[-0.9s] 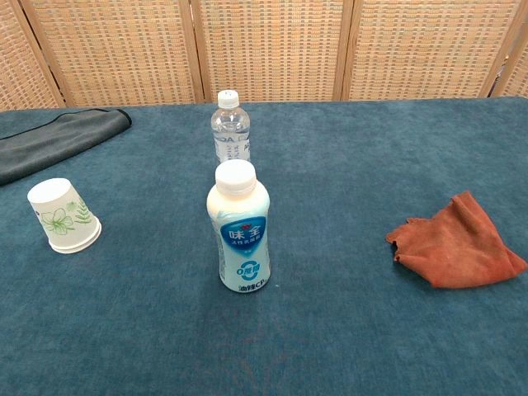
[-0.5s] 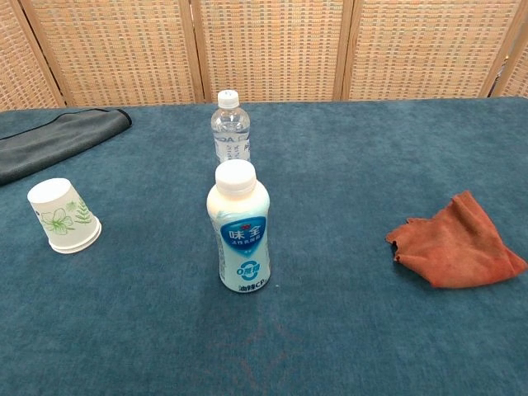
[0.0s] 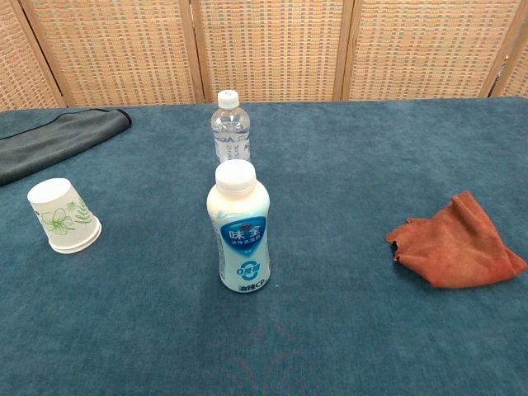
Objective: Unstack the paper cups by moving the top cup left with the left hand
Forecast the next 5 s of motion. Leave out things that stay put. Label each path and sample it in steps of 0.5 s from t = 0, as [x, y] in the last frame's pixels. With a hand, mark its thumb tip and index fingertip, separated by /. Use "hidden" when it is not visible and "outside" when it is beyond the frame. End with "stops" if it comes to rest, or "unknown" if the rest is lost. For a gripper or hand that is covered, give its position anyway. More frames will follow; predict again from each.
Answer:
paper cup with green flower print: [64, 215] [64, 215] [64, 215] [64, 215] [64, 215] [64, 215] [64, 215] [63, 215] [62, 209] [57, 178] [30, 132]
left robot hand: outside outside [0, 169]/[22, 129] [14, 189]/[41, 149] [25, 201]/[52, 161] [33, 205]/[57, 169] [38, 207]/[59, 174] [40, 208]/[58, 177] [41, 202]/[56, 172] [33, 171]/[47, 140] [21, 139]/[35, 106]

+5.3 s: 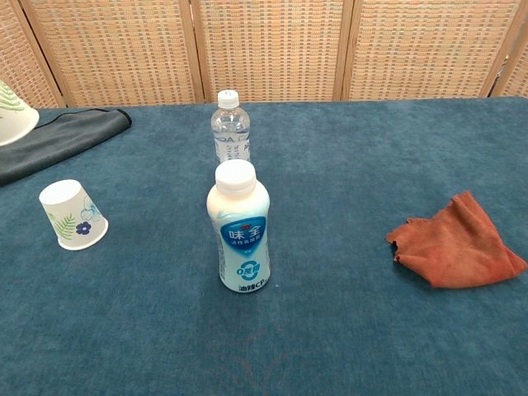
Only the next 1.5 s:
paper cup with green flower print: [2, 111] [0, 168] [11, 209] [18, 220]

